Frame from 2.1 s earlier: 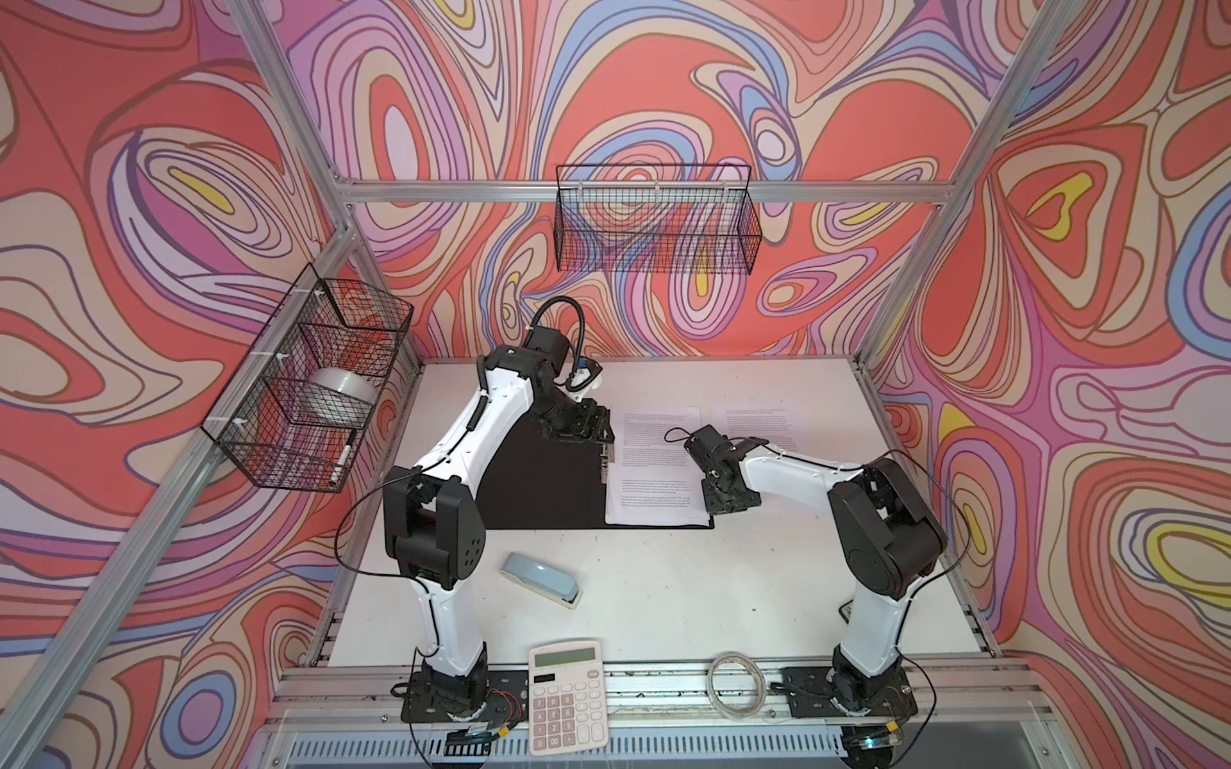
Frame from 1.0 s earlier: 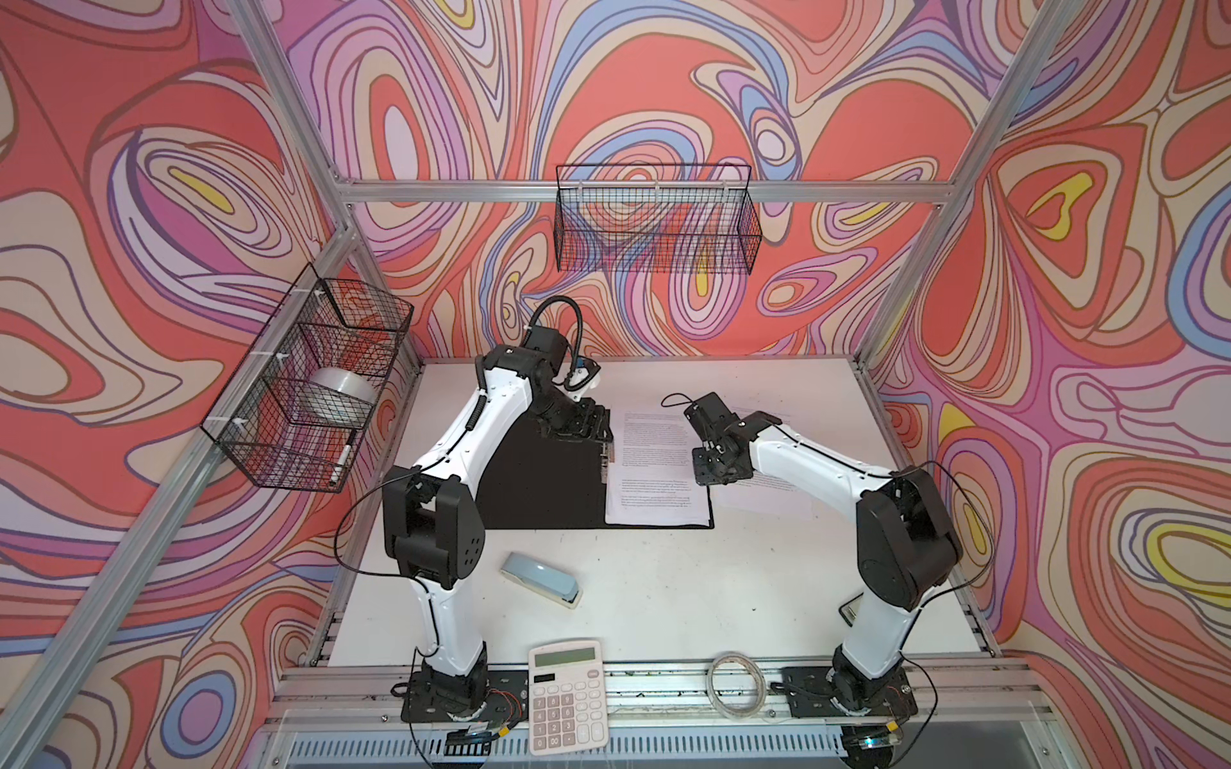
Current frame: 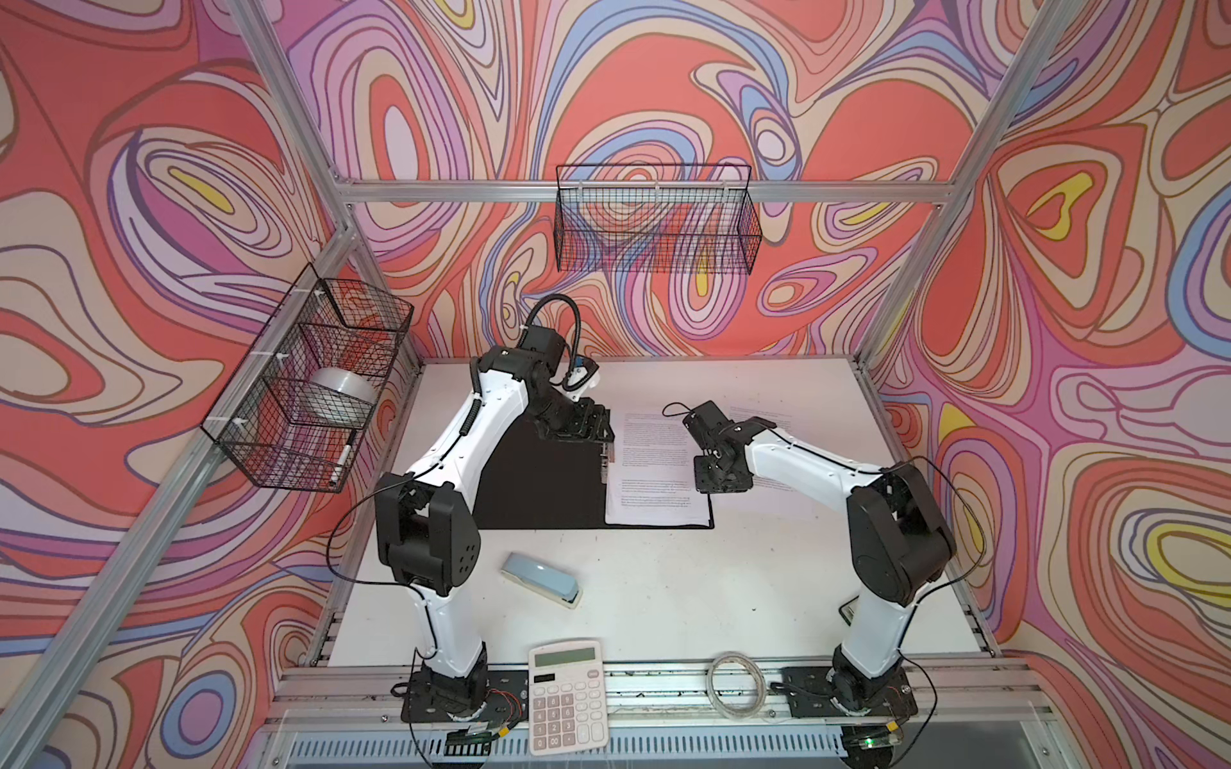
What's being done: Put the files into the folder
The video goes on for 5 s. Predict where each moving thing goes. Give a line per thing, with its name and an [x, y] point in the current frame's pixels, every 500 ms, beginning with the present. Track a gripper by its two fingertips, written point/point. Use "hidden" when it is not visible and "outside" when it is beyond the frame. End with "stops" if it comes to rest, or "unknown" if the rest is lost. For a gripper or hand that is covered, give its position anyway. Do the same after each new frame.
printed sheet with green highlight: [771, 461] [771, 461] [771, 461] [771, 461] [771, 461] [762, 459] [733, 468] [704, 477] [690, 479] stops
robot's left gripper: [583, 439]/[611, 439] [584, 439]/[611, 439] [584, 439]/[612, 439] [585, 439]/[612, 439] [585, 439]/[612, 439] [583, 439]/[611, 439] [563, 429]/[591, 426] [542, 421]/[570, 416] [542, 420]/[570, 415] [536, 416]/[568, 416] [530, 431]/[566, 433]
robot's right gripper: [707, 484]/[726, 483] [708, 495]/[726, 493] [719, 497]/[733, 496] [723, 499]/[731, 498] [728, 498]/[729, 498] [715, 477]/[716, 477] [693, 463]/[694, 463] [646, 478]/[646, 478] [624, 493]/[636, 491] [677, 463]/[695, 466] [729, 464]/[748, 475]

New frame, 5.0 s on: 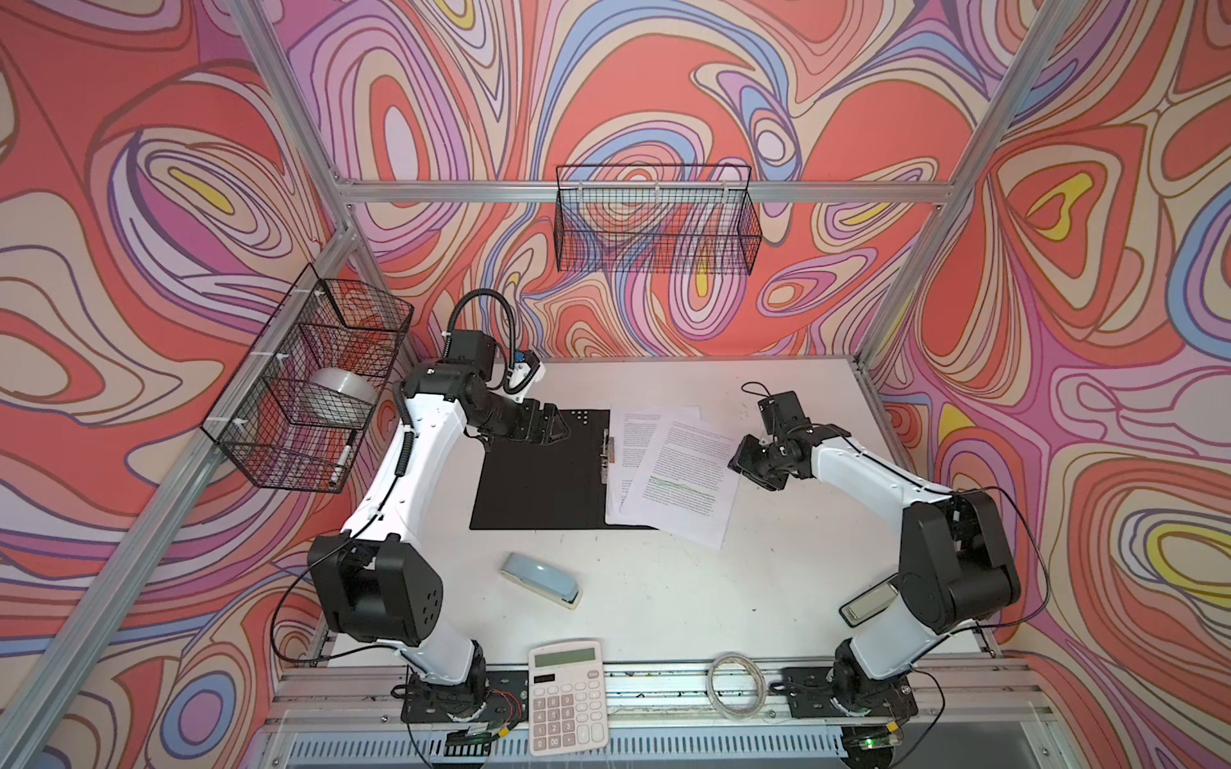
printed sheet with green highlight: [683, 481] [683, 481] [681, 479] [672, 467] [664, 461] [656, 467] stops
robot's left gripper: [530, 431]/[566, 433] [535, 431]/[571, 429] [538, 434]/[574, 428] [540, 436]/[575, 429] [541, 436]/[577, 429] [544, 433]/[578, 426] [569, 449]/[602, 473] [594, 505]/[603, 551] [611, 499]/[615, 548] [620, 495]/[621, 543] [620, 492]/[622, 540]
robot's right gripper: [729, 464]/[748, 475] [727, 475]/[745, 485] [717, 469]/[734, 477] [700, 445]/[715, 451] [692, 439]/[706, 445] [685, 450]/[700, 455] [691, 409]/[706, 412] [682, 399]/[695, 402] [672, 388]/[683, 391] [668, 391]/[679, 394] [670, 402]/[681, 404]

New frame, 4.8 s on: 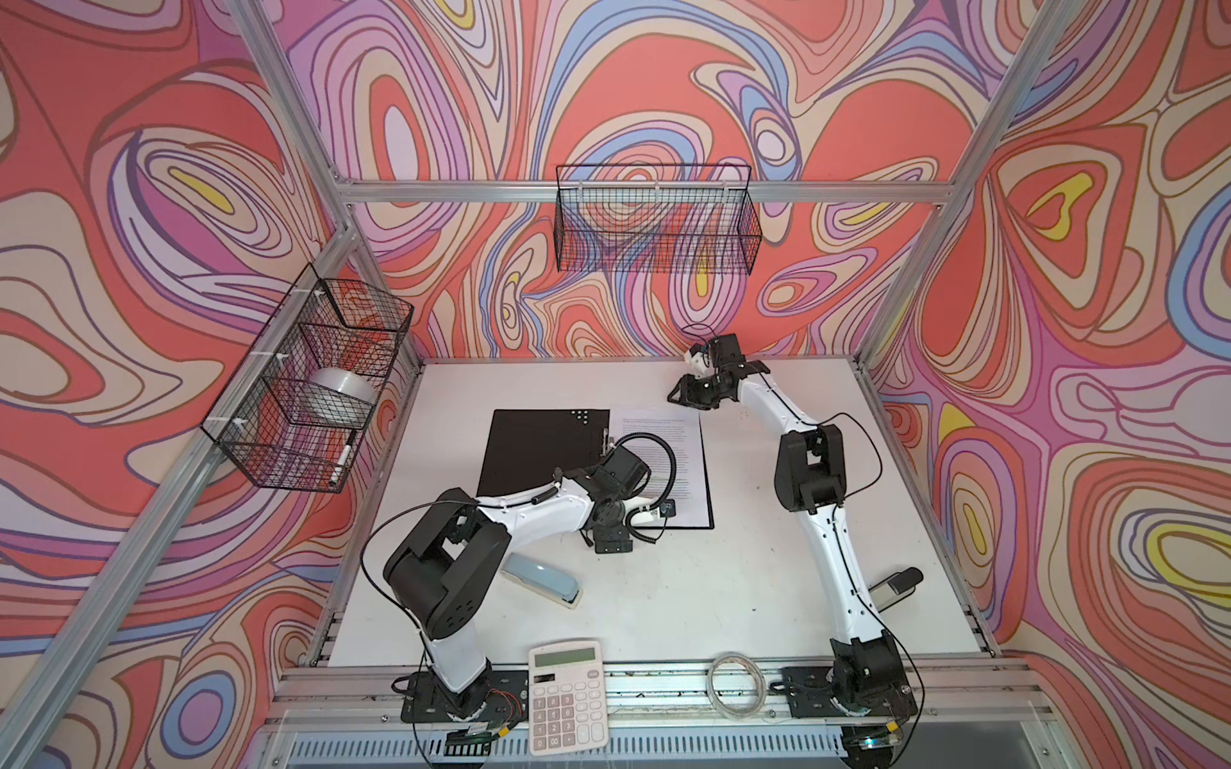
robot's left gripper: [619, 494]/[621, 541] [623, 490]/[625, 537] [623, 488]/[626, 535] [622, 487]/[626, 534] [622, 487]/[627, 534] [625, 463]/[639, 511] [588, 413]/[625, 439] [586, 414]/[621, 417] [595, 425]/[627, 423] [596, 430]/[628, 427] [606, 436]/[634, 430]
robot's right gripper: [669, 398]/[680, 401] [670, 405]/[680, 407] [670, 408]/[680, 409] [671, 404]/[683, 406] [669, 400]/[682, 403] [686, 365]/[699, 368] [708, 423]/[719, 427] [703, 478]/[714, 481] [716, 505]/[727, 510] stops

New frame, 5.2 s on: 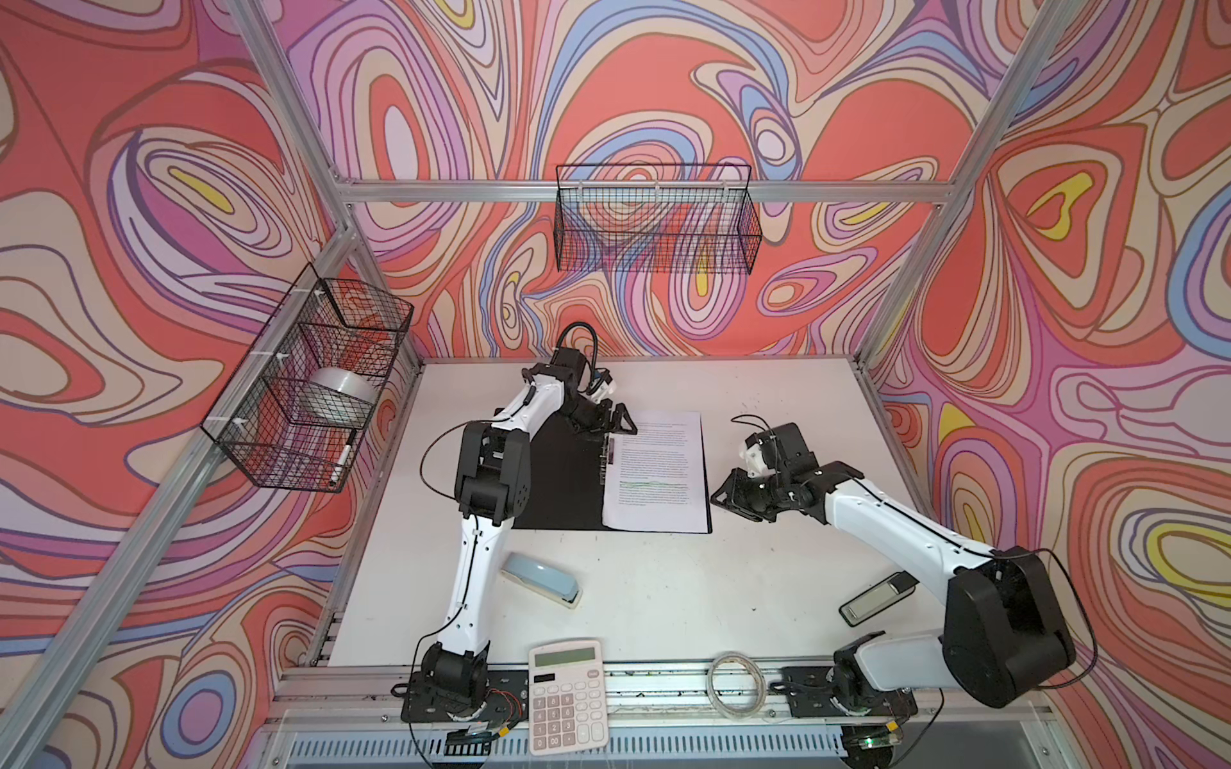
robot's left gripper: [608, 438]/[635, 432] [610, 437]/[636, 429] [612, 438]/[636, 428] [584, 435]/[615, 433] [516, 463]/[559, 458] [503, 476]/[546, 469] [485, 473]/[529, 466] [473, 474]/[518, 470] [475, 481]/[519, 478] [478, 488]/[522, 483] [492, 490]/[532, 480]

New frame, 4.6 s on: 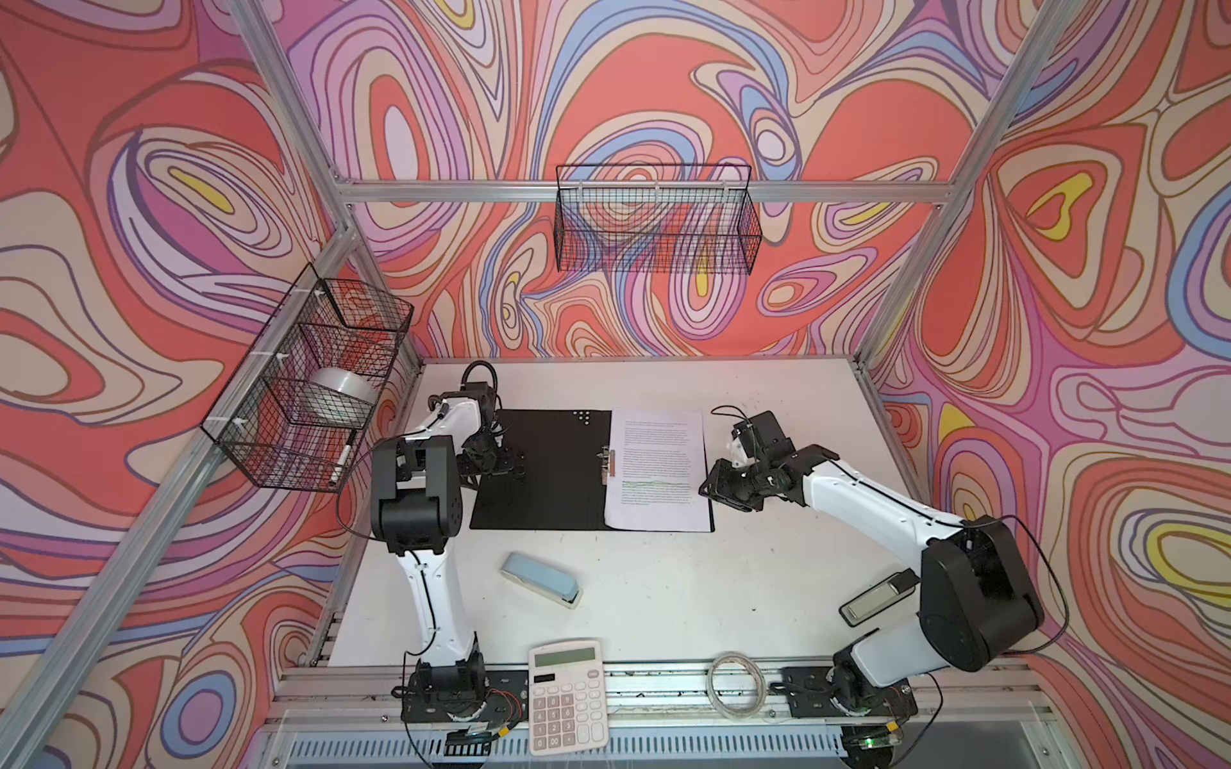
open black folder: [594, 469] [612, 468] [627, 465] stops
printed sheet with green highlight: [658, 469] [674, 465] [688, 461] stops
robot's left gripper: [479, 488]/[522, 482] [495, 490]/[534, 479] [513, 485]/[551, 479] [504, 447]/[543, 447] [510, 449]/[547, 448] [522, 456]/[557, 456] [534, 458]/[568, 460] [551, 461]/[581, 465] [557, 465]/[587, 471] stops
robot's right gripper: [700, 491]/[715, 497] [700, 486]/[714, 492] [684, 447]/[698, 451] [646, 423]/[660, 425] [630, 444]/[642, 443] [630, 437]/[642, 436] [632, 451]/[643, 449] [626, 447]/[634, 446] [628, 444]/[633, 443] [636, 451]/[640, 450] [640, 453]/[646, 451]

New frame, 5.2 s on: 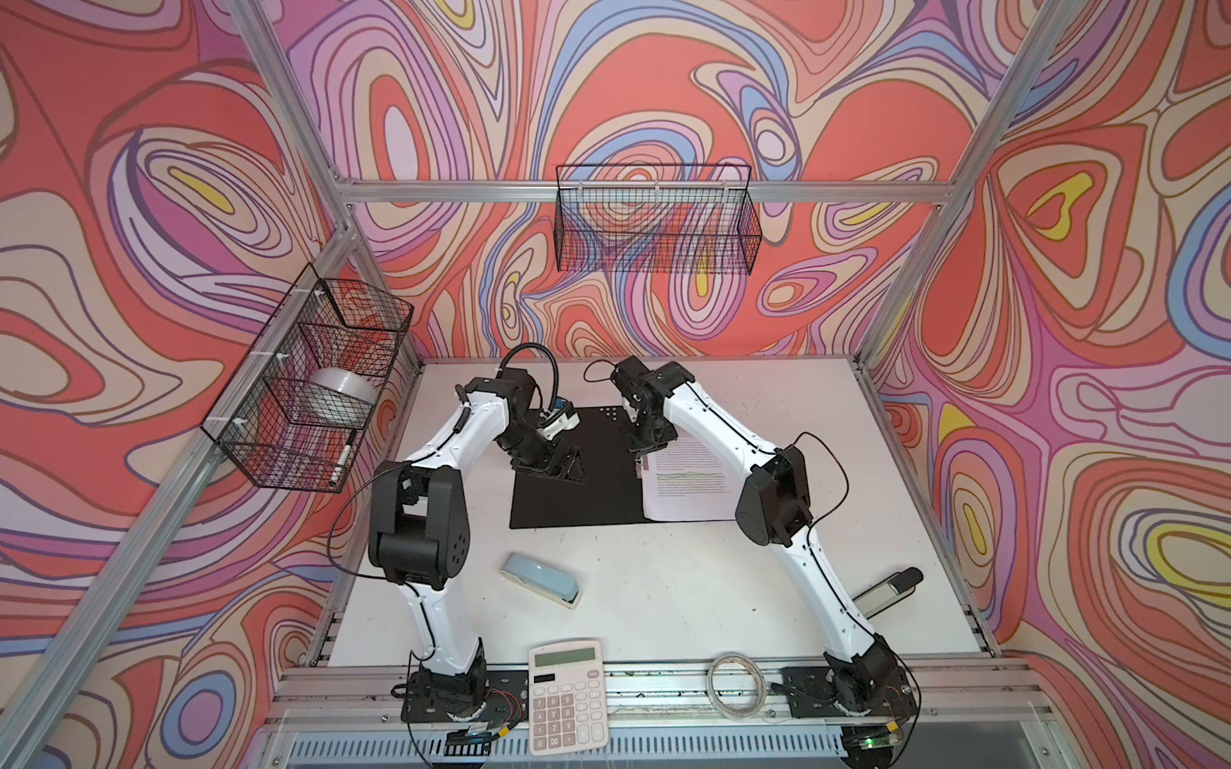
robot's left gripper: [554, 476]/[584, 481] [554, 476]/[584, 481] [554, 477]/[583, 481] [553, 481]/[583, 485] [553, 481]/[583, 485] [553, 481]/[583, 485] [553, 483]/[582, 487] [542, 488]/[573, 494] [527, 485]/[558, 493] [528, 473]/[555, 484] [529, 472]/[554, 484]

